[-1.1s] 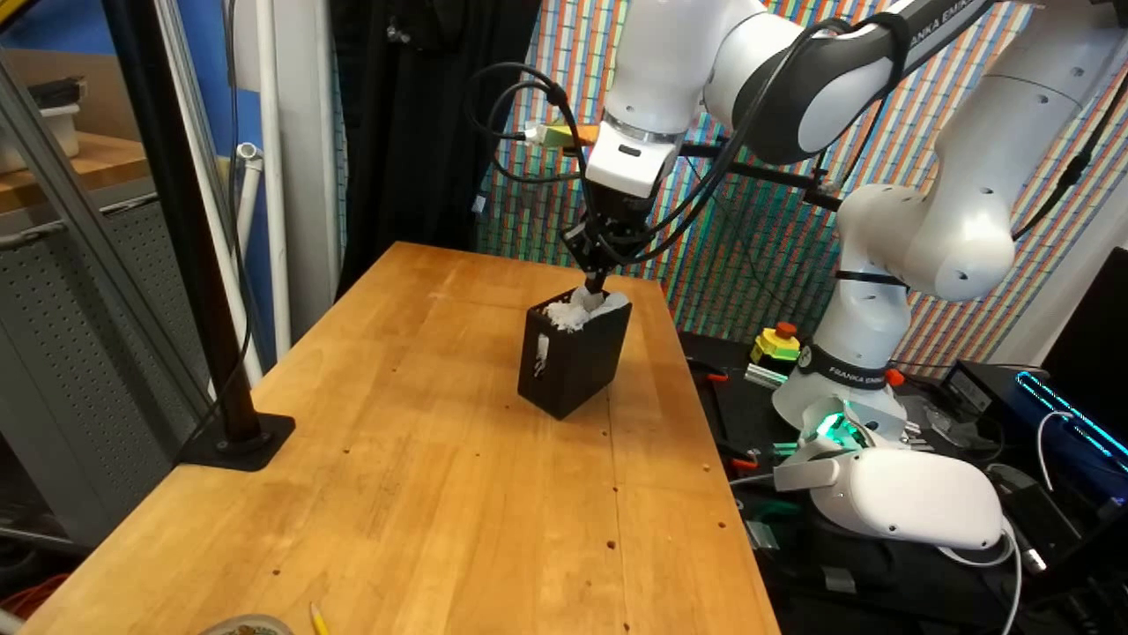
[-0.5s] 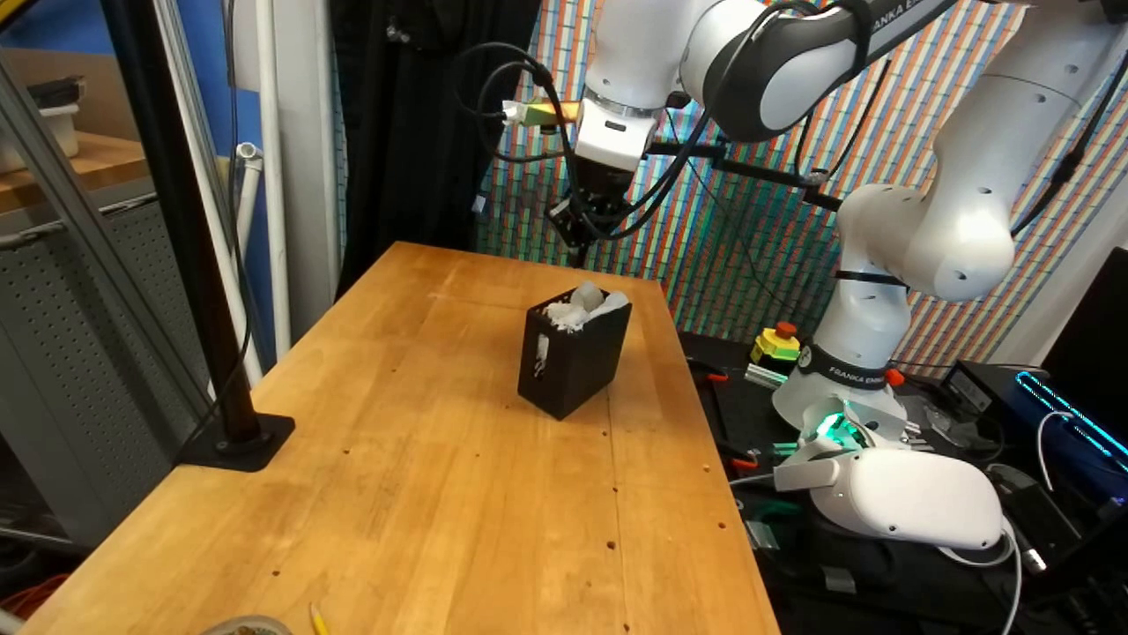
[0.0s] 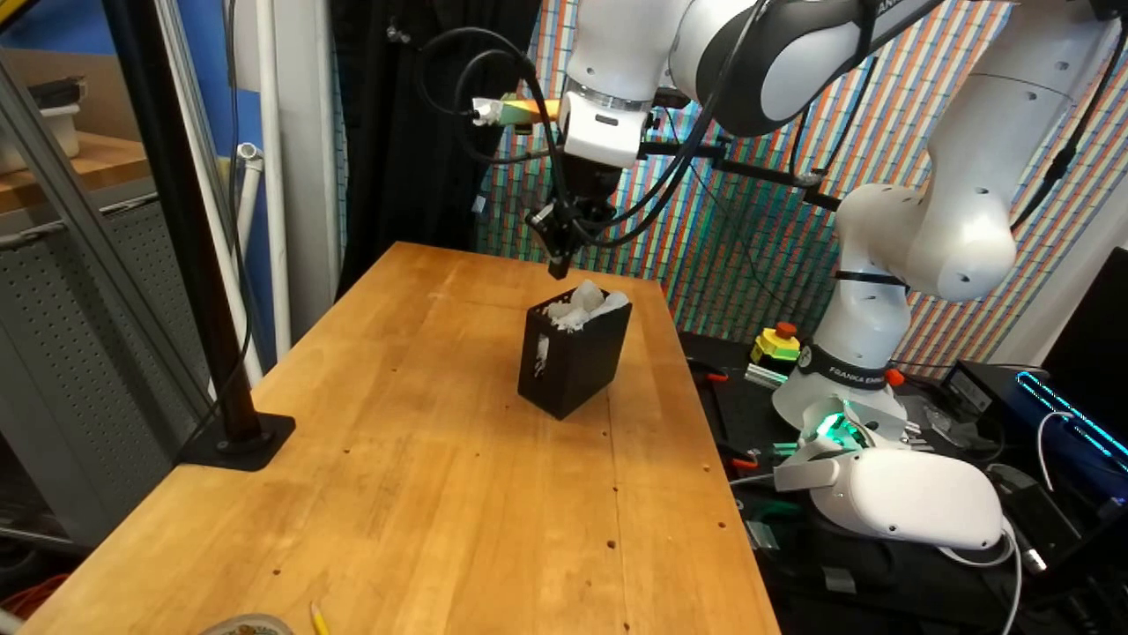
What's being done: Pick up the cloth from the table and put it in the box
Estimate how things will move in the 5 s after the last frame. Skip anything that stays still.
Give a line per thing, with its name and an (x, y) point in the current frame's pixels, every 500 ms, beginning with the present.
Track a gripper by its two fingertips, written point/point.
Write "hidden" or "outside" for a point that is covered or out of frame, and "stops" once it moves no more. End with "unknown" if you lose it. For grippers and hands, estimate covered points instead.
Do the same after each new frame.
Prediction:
black perforated box: (573, 353) (573, 353) (573, 353) (573, 353) (573, 347) (569, 334) (566, 328) stops
gripper: (554, 275)/(557, 274) (549, 296)/(551, 295) (555, 304)/(558, 303) (574, 309)/(576, 308) (570, 318)/(572, 317) (561, 322)/(564, 321) (553, 319)/(555, 318) (553, 294)/(555, 294) (576, 281)/(578, 280) (573, 281)/(576, 281) (561, 283)/(563, 282)

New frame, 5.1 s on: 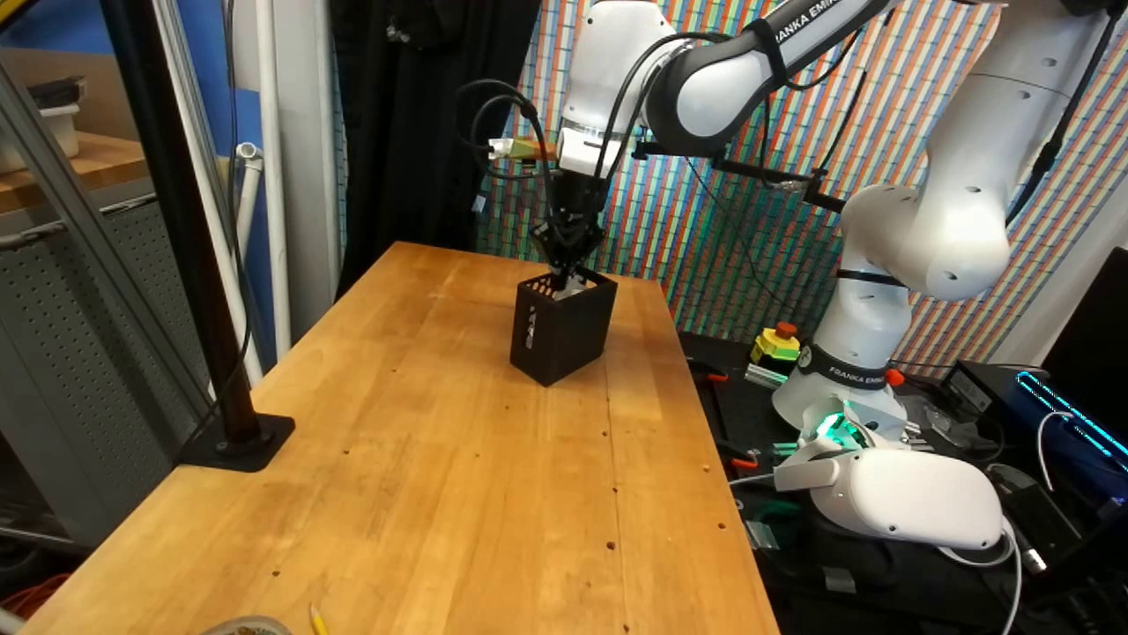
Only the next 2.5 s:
gripper: (555, 288)/(557, 288) (547, 323)/(549, 322) (549, 322)/(551, 321) (548, 323)/(550, 322) (543, 321)/(545, 320) (536, 301)/(539, 301)

